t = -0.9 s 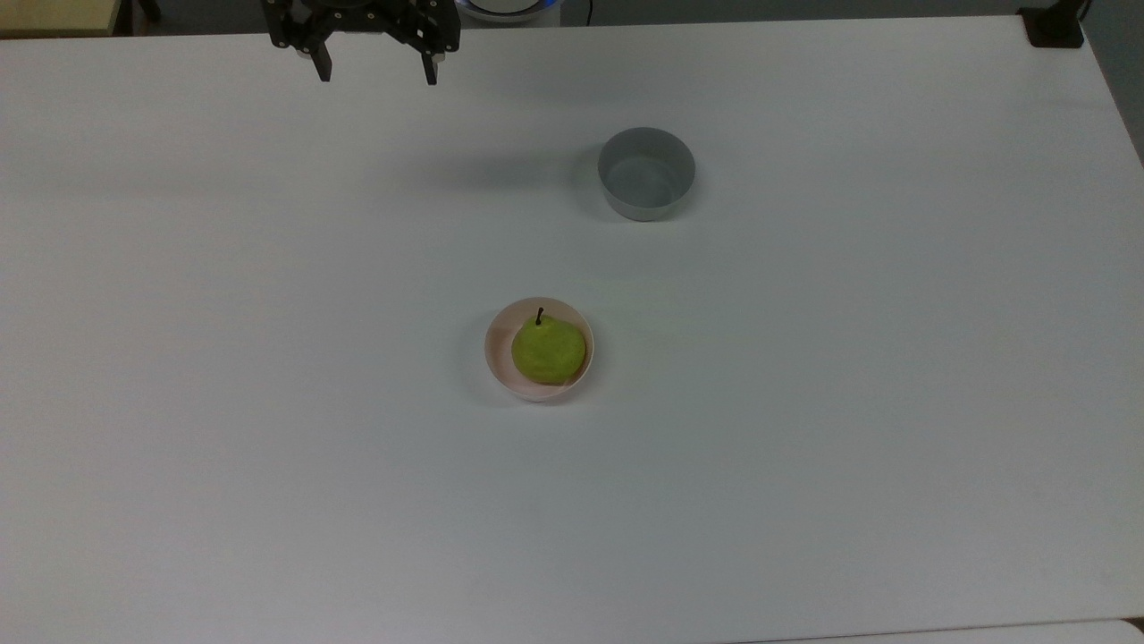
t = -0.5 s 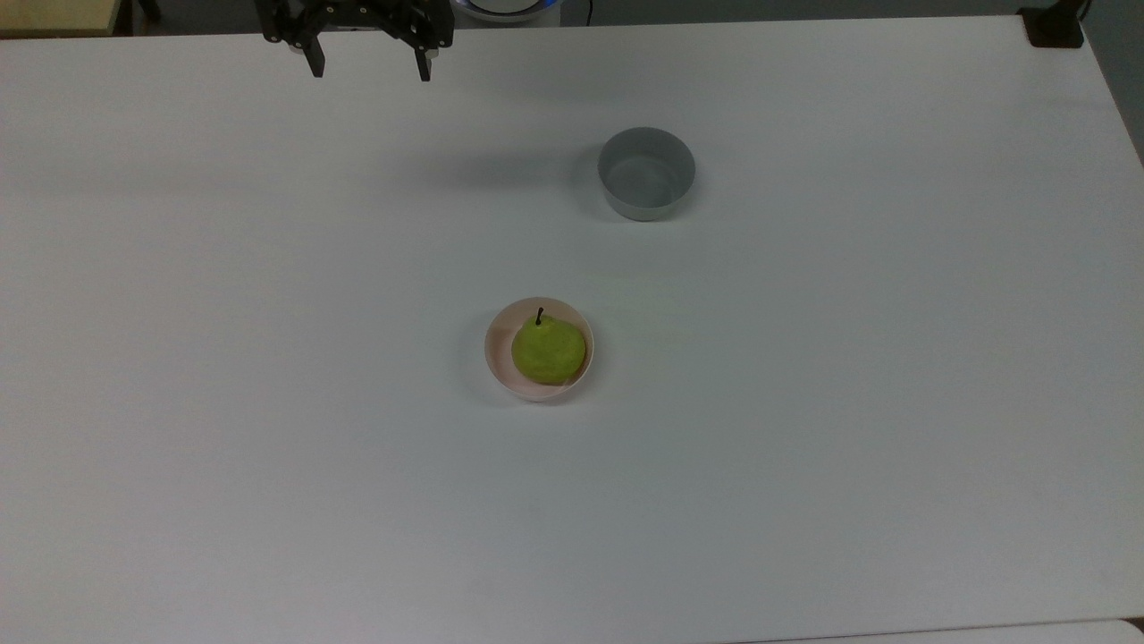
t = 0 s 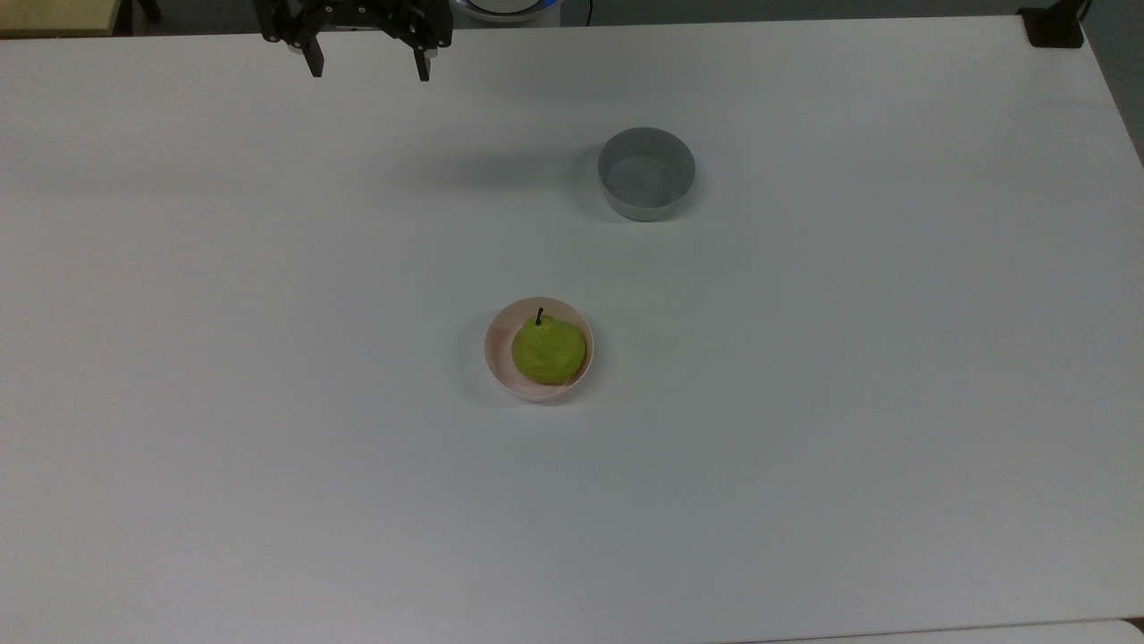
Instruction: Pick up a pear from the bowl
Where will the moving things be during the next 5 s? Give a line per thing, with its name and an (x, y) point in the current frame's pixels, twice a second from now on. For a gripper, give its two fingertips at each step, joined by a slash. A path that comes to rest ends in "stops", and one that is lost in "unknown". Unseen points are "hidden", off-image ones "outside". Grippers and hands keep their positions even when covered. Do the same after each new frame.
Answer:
green pear: (549, 351) (549, 351) (549, 351) (549, 351) (549, 351) (549, 352) (547, 356) (522, 328) (426, 268) (360, 230) (377, 251)
robot gripper: (316, 77)/(424, 80) (332, 110)/(439, 114) (424, 216)/(530, 220) (468, 286)/(566, 291) (494, 326)/(581, 329) (504, 345)/(588, 347) (513, 350)/(585, 350) (483, 322)/(562, 325) (385, 261)/(467, 264) (317, 226)/(396, 228) (339, 251)/(410, 247)

